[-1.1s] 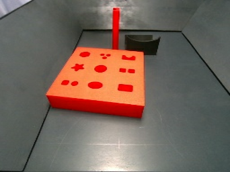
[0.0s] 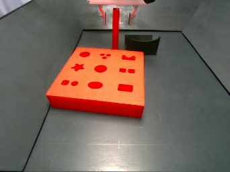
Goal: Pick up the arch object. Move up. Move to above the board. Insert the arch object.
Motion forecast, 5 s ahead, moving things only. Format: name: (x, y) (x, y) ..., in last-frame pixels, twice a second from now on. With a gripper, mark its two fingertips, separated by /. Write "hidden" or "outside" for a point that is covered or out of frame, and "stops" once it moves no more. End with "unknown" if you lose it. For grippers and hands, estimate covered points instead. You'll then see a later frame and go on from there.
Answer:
red arch peg: (116, 31) (116, 30) (117, 29) (119, 26) (124, 15) (130, 5) (131, 0) (121, 0) (112, 0) (110, 0) (115, 3)
gripper: (129, 25)/(108, 25) (122, 25)/(113, 24) (122, 24)/(113, 24) (124, 19)/(114, 19) (127, 7)/(117, 7) outside outside outside outside outside outside

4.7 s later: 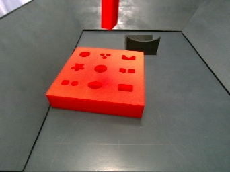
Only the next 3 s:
red arch peg: (111, 0) (117, 5) (126, 9) (129, 21) (132, 33) (132, 33) (130, 41)
gripper: outside outside outside (139, 19)/(132, 14) (136, 31)/(133, 25) (133, 30)/(135, 24) (131, 37)/(132, 31)

